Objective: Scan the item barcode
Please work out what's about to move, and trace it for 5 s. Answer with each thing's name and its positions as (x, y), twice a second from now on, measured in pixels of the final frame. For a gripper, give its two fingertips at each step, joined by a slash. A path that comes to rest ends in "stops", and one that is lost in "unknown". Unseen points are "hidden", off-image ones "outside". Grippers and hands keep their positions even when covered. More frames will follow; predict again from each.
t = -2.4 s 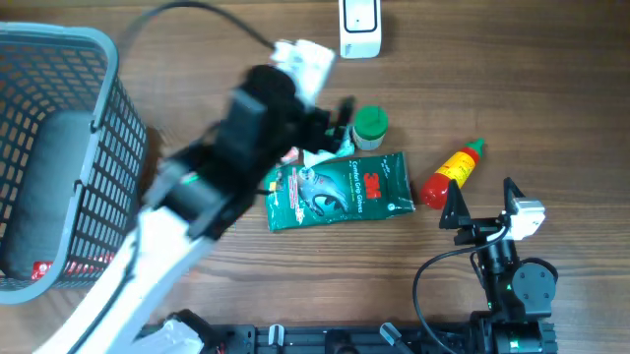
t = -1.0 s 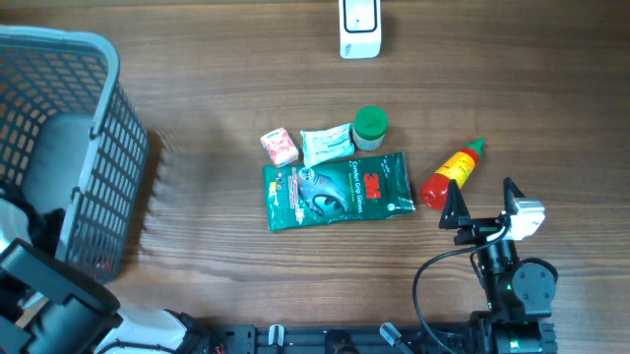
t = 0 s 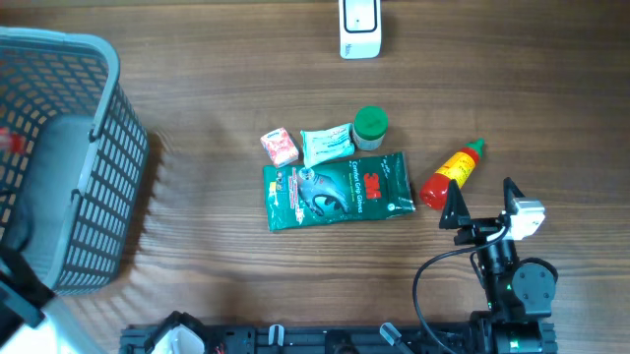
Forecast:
red coffee stick sachet: (6, 141) (200, 159) (278, 204) (285, 207) stops
robot's left gripper: outside (220, 158)/(221, 158) (283, 206)/(283, 206) (228, 213)/(273, 190) (174, 203)/(228, 186) (120, 217)/(176, 191) (119, 226)/(177, 201) stops
robot's right gripper: (452, 181)/(503, 179) (452, 181)/(503, 179) (452, 181)/(503, 179) (452, 181)/(503, 179) (452, 181)/(503, 179) (452, 181)/(503, 179) (452, 181)/(503, 179) (429, 191)/(444, 192) (451, 169)/(485, 192) (430, 173)/(469, 201) (425, 183)/(455, 205)

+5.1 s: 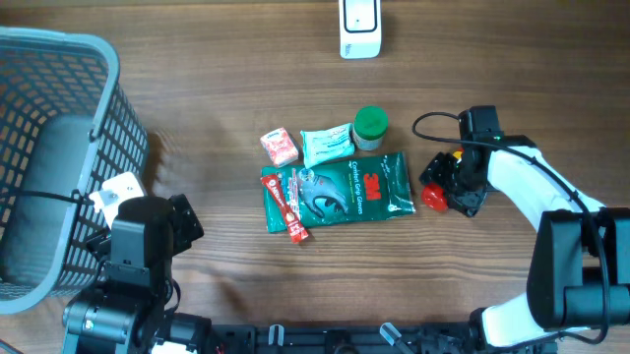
red sauce bottle with green cap: (452, 175) (426, 156) (405, 138) (397, 124) (393, 113) (393, 103) (395, 95) (389, 147) (404, 136) (405, 41) (370, 10)
robot's right gripper: (426, 184)/(453, 205) (404, 169)/(425, 182) (386, 174)/(387, 162) (371, 177)/(361, 146) (383, 156)/(375, 138) (382, 152)/(375, 146) (385, 146)/(376, 133) (373, 201)/(360, 155) (385, 179)/(376, 136) (376, 70)/(388, 65) (347, 21)/(369, 25)

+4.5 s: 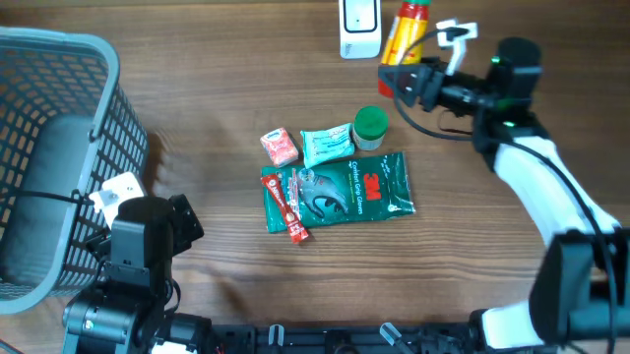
red sauce bottle with green cap: (405, 41) (370, 10) (409, 14) (622, 106) hidden hidden hidden hidden hidden hidden hidden
small jar with green lid: (369, 128) (369, 128) (369, 128) (369, 128) (369, 128) (369, 128) (369, 126) (389, 127) (440, 136) (451, 139) (445, 142)
robot's right gripper: (376, 70)/(388, 65) (347, 21)/(369, 25) (399, 33)/(422, 40) (622, 107)/outside outside (470, 81)/(492, 131) (365, 96)/(378, 140) (371, 114)/(393, 136) (426, 127)/(472, 125) (444, 115)/(463, 154) (426, 136)/(453, 150)

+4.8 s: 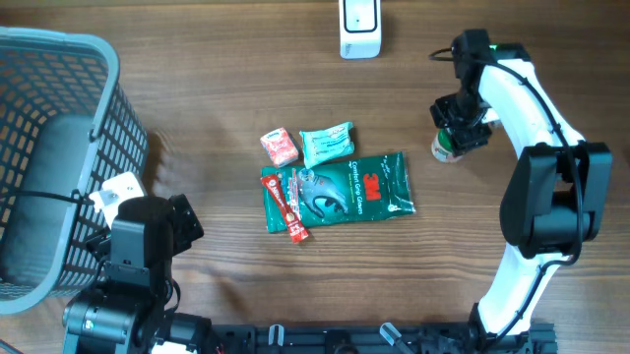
small jar with green lid: (451, 141) (435, 144) (425, 146) (423, 146) (419, 143) (419, 142) (415, 141) (396, 140) (352, 161) (359, 68) (352, 20)
robot's right gripper: (442, 129)/(457, 153) (407, 139)/(450, 152) (404, 142)/(434, 165) (406, 149)/(434, 163) (402, 123)/(441, 141) (403, 127)/(439, 129) (404, 149)/(433, 152) (372, 137)/(398, 151) (320, 179)/(352, 183) (340, 41)/(377, 40) outside

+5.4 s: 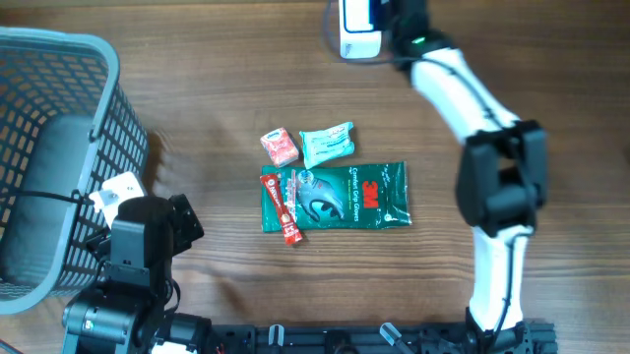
light teal wipes pack: (327, 145) (327, 145) (327, 145) (327, 145) (325, 145) (324, 143) (327, 133) (314, 142) (309, 133) (290, 138) (265, 123)
robot's right gripper: outside (623, 110)/outside outside (386, 92)/(428, 114) (326, 144)/(352, 164) (323, 143)/(342, 157) (336, 138)/(337, 138) (316, 136)/(316, 133) (311, 121)/(310, 119) (288, 122)/(287, 120) (279, 128)/(278, 127)

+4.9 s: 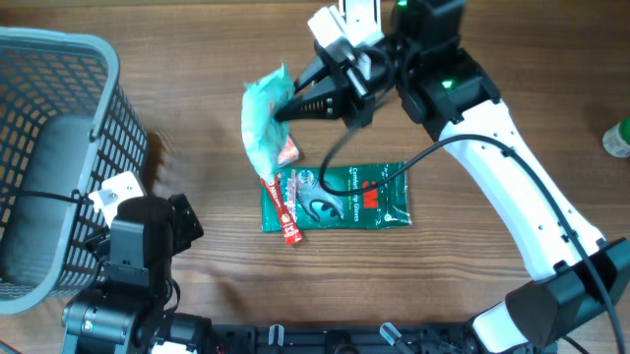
light teal wipes pack: (266, 122) (262, 130) (292, 121) (326, 92) (367, 16) (430, 5) (524, 28) (589, 78) (628, 108) stops
robot's right gripper: (275, 116)/(274, 115) (284, 138)/(285, 140) (304, 120)/(305, 122) (358, 121)/(359, 122) (368, 0)/(368, 1) (395, 3)/(395, 4) outside (605, 9)/(620, 53) (326, 128)/(360, 128) (271, 150)/(295, 154) (277, 143)/(295, 148)

